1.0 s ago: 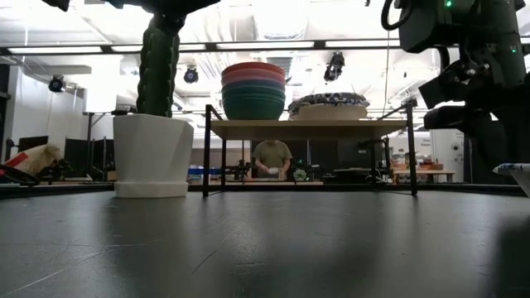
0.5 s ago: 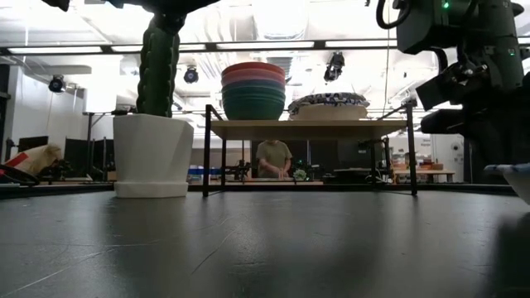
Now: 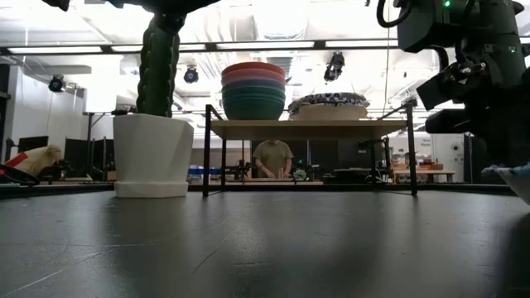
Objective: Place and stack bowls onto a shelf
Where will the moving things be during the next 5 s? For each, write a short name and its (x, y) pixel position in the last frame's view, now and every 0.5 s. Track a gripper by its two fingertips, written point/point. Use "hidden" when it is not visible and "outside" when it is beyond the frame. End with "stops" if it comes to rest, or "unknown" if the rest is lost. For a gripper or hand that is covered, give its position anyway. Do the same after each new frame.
white bowl with blue patterned rim: (520, 180) (453, 133) (385, 86) (343, 62) (339, 72) (335, 82) (333, 86) (332, 89) (330, 93) (327, 100) (326, 105)
left gripper: (169, 34)/(177, 31) (164, 22)/(172, 20) (160, 10)/(166, 9) stops
right gripper: (508, 176)/(515, 170) (451, 130)/(456, 124) (393, 83)/(398, 78) (358, 58)/(362, 54) (356, 67)/(360, 64) (354, 76)/(357, 73) (344, 80)/(347, 80) (333, 83)/(336, 85) (322, 86)/(325, 91) (314, 93)/(318, 97) (317, 89)/(319, 101)

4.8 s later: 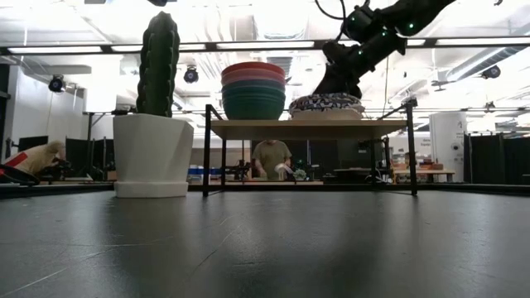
left gripper: (158, 6)/(163, 6) (158, 7)/(163, 7) (158, 8)/(163, 8) (131, 15)/(136, 14) (115, 18)/(117, 16) (117, 17)/(115, 12) (126, 63)/(125, 59) (128, 81)/(127, 77) (129, 92)/(128, 88) stops
right gripper: (311, 97)/(314, 101) (325, 78)/(326, 101) (326, 73)/(329, 87) (355, 56)/(356, 62) (392, 45)/(393, 49) (422, 41)/(422, 46) (414, 69)/(415, 73) (415, 71)/(416, 76) stops

